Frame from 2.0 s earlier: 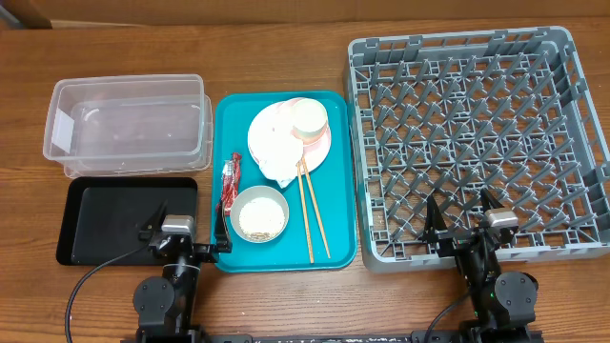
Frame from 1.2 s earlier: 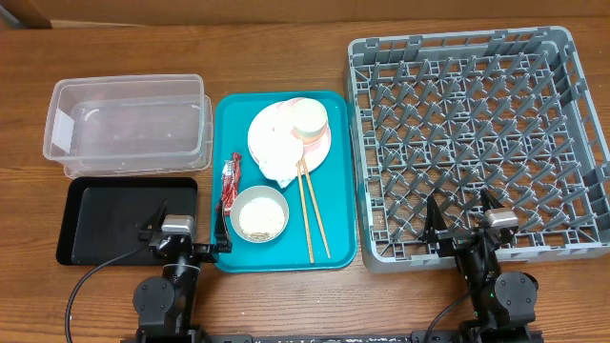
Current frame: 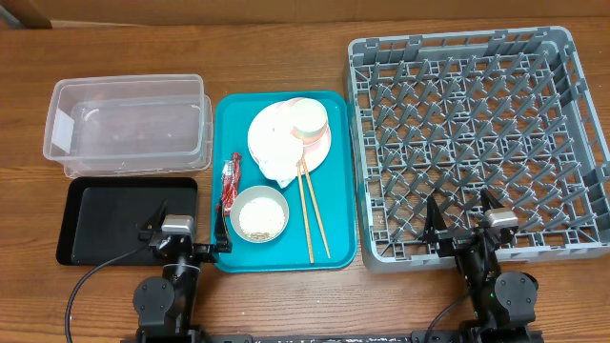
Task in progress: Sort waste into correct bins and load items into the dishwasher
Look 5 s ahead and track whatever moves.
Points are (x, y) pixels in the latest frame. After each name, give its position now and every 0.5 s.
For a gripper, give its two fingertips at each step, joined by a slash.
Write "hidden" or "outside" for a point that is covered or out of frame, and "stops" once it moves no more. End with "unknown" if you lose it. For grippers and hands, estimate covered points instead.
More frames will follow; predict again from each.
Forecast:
red foil wrapper: (230, 184) (230, 184) (230, 184) (230, 184) (230, 184) (230, 184) (230, 184) (229, 186) (223, 131) hidden hidden
robot's left gripper: (170, 200)/(221, 203) (188, 198)/(237, 208) (167, 176)/(222, 180) (199, 176)/(233, 167) (230, 184)/(231, 184) (221, 175)/(234, 173) (226, 176)/(239, 175) (233, 179)/(234, 179) (227, 114)/(227, 114) (142, 103)/(142, 103) (123, 124)/(147, 115)

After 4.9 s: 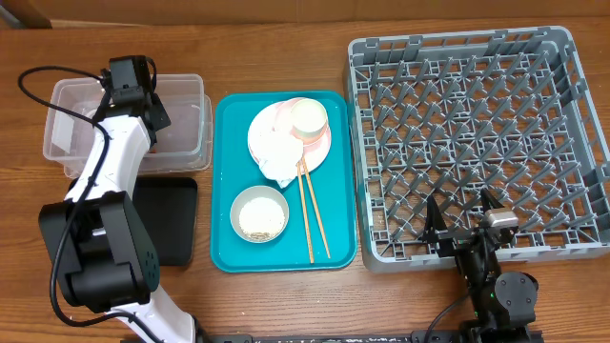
crumpled white napkin: (279, 157) (279, 157) (279, 157) (279, 157) (279, 150) (277, 140) (269, 149) (251, 151) (195, 137) (163, 128) (165, 127)
large pink plate: (289, 137) (289, 137) (289, 137) (289, 137) (314, 161) (309, 153) (303, 159) stops
small pink dish: (301, 122) (301, 122) (301, 122) (301, 122) (327, 152) (326, 159) (319, 167) (314, 166) stops
small white cup: (309, 117) (309, 117) (309, 117) (309, 117) (335, 150) (340, 161) (331, 168) (318, 164) stops
wooden chopstick: (316, 208) (316, 208) (316, 208) (316, 208) (315, 222) (327, 223) (331, 230) (320, 236) stops
robot's left gripper: (135, 120)/(137, 119) (144, 106)/(188, 94) (233, 153)/(277, 152) (250, 157)/(286, 156) (272, 158)/(274, 158) (269, 147)/(270, 147) (259, 157)/(261, 157) (251, 151)/(251, 151) (142, 125)/(146, 123) (144, 138)/(172, 120) (259, 213)/(259, 213)

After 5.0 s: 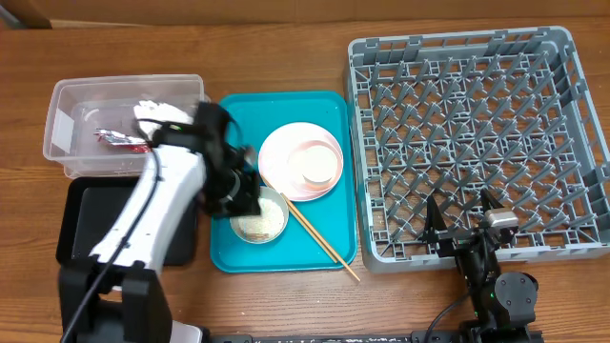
grey bowl: (259, 213) (259, 213) (259, 213) (256, 213) (248, 213) (234, 211) (201, 204) (167, 198) (137, 194) (120, 199) (113, 200)
white rice: (260, 218) (260, 218) (260, 218) (260, 218) hidden hidden hidden hidden (136, 206) (128, 227) (124, 239)
robot's left gripper: (259, 213)/(259, 213) (281, 226)/(293, 227) (284, 216)/(294, 217) (284, 219)/(291, 220) (265, 223)/(271, 224) (266, 225)/(266, 225) (260, 223)/(260, 223) (224, 197)/(224, 197) (155, 178)/(155, 178) (108, 207)/(108, 207) (100, 202)/(100, 202)

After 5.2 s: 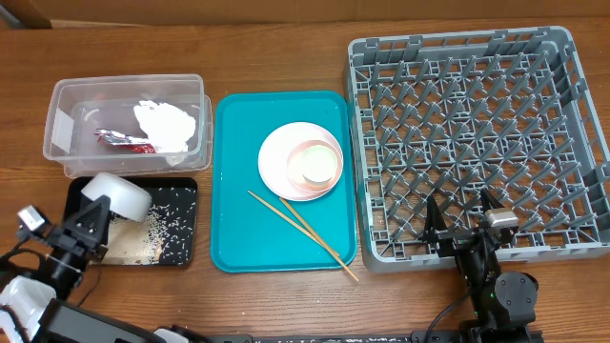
grey bowl: (117, 197) (128, 202) (181, 185) (234, 216) (248, 236) stops
wooden chopstick: (319, 239) (319, 239) (319, 239) (319, 239) (319, 239) (319, 239) (319, 239) (319, 239) (319, 239) (319, 239) (308, 226)
robot's left gripper: (104, 199)/(104, 199) (117, 200)/(117, 200) (188, 173)/(188, 173) (277, 218)/(277, 218) (273, 237)/(273, 237) (262, 228)/(279, 229) (155, 132)/(198, 107) (122, 148)/(166, 115) stops
robot's right gripper: (431, 197)/(481, 190) (431, 197)/(481, 190) (431, 197)/(481, 190) (431, 197)/(481, 190) (428, 198)/(476, 191) (447, 170)/(501, 165) (375, 197)/(400, 189) (305, 241)/(314, 230) (304, 237)/(311, 229) (309, 238)/(315, 232) (314, 234)/(314, 234)

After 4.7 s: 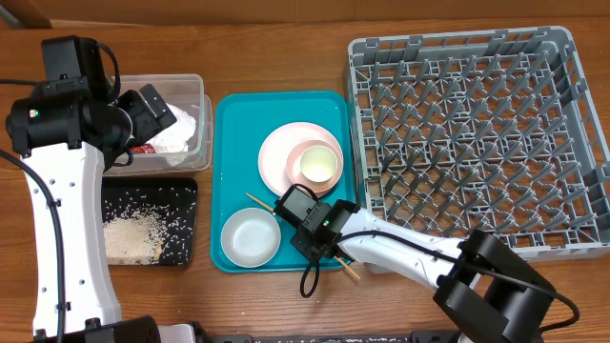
wooden chopstick: (293, 225) (294, 224) (294, 224) (294, 224) (294, 224) (294, 224) (294, 224) (294, 224) (294, 222) (295, 221) (321, 161)
wooden chopstick: (319, 238) (300, 218) (372, 160) (396, 144) (388, 154) stops
robot's right gripper: (311, 235)/(313, 234) (295, 212)/(295, 212) (388, 134)/(388, 134) (399, 131)/(399, 131) (394, 137)/(401, 135) (342, 171)/(349, 169) (302, 216)/(309, 210) (312, 232)/(320, 223) (306, 243)/(313, 234) (308, 236)/(311, 232) (288, 208)/(289, 208)

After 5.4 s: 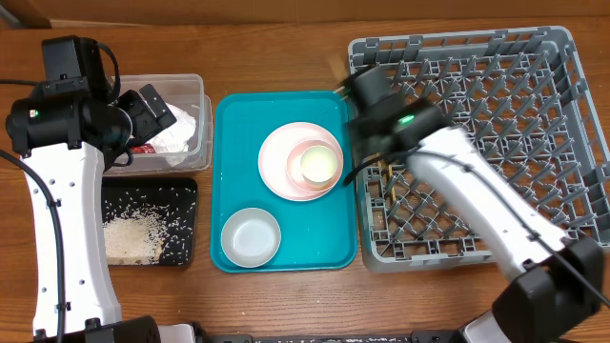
wooden chopstick: (347, 100) (419, 112) (411, 125) (402, 143) stops
robot's right gripper: (366, 132)/(367, 131) (418, 133)/(419, 133) (413, 144)/(414, 144) (407, 148)/(413, 148) (348, 143)/(357, 142) (308, 156)/(319, 151) (299, 168)/(309, 163) (300, 171)/(310, 165) (302, 174)/(312, 168) (304, 175)/(311, 171) (309, 173)/(309, 173)

